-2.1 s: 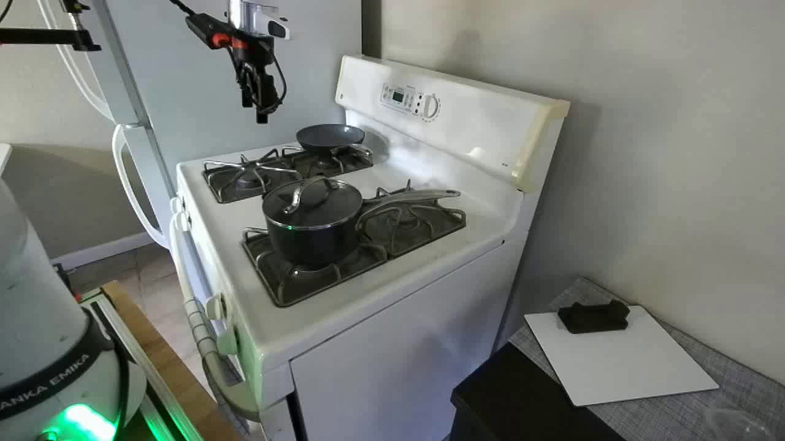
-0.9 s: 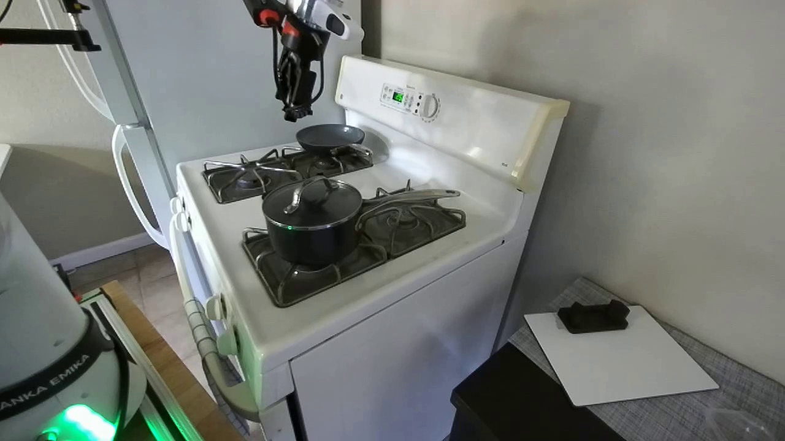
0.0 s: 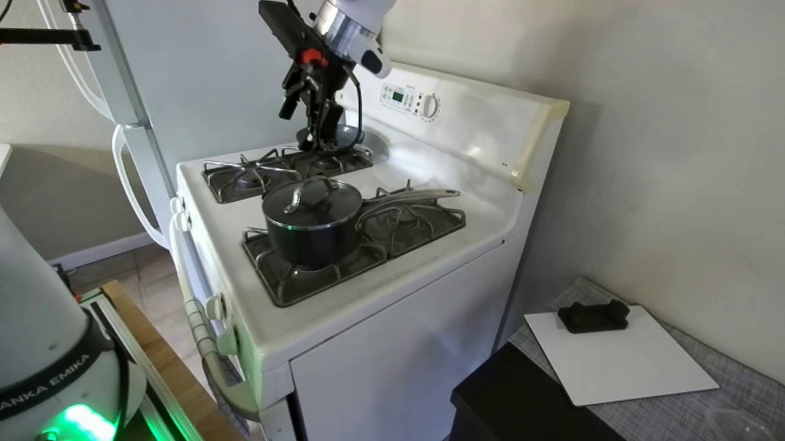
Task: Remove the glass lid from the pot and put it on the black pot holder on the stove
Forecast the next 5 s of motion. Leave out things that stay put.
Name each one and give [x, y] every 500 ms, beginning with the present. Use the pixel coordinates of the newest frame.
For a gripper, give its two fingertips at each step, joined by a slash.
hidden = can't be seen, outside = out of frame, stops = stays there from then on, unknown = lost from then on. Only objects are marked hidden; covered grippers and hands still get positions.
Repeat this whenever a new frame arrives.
gripper: [304, 151]/[285, 122] [306, 160]/[288, 128] [311, 162]/[288, 130] [318, 179]/[288, 146] [322, 200]/[290, 163] [324, 197]/[294, 159] [324, 197]/[296, 159] [316, 192]/[299, 169] [311, 187]/[311, 187] stops

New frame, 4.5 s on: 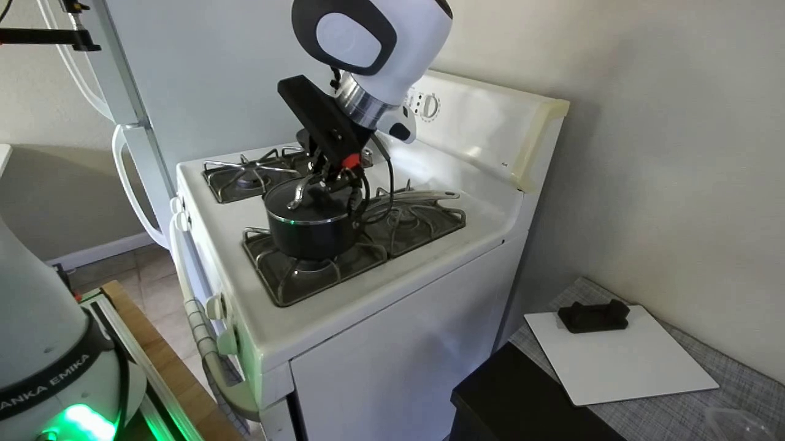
glass lid: [313, 197] [314, 195] [315, 191] [311, 183] [307, 174] [293, 156] [278, 137] [277, 148] [292, 165] [296, 177] [300, 186]
gripper: [312, 186]/[312, 186] [314, 182]/[314, 182] [315, 180]/[315, 180] [314, 175]/[314, 175] [307, 163]/[307, 163] [297, 149]/[297, 149] [276, 128]/[276, 128] [273, 139]/[273, 139] [287, 158]/[287, 158] [290, 166]/[290, 166] [293, 174]/[293, 174]

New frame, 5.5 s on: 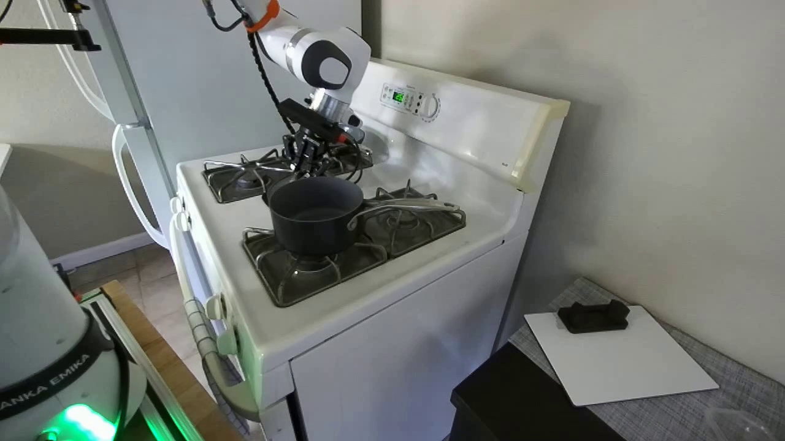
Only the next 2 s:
gripper: [296, 182]/[296, 182] [299, 185]/[295, 183] [315, 182]/[291, 171] [327, 142]/[292, 129] [331, 103]/[293, 95]

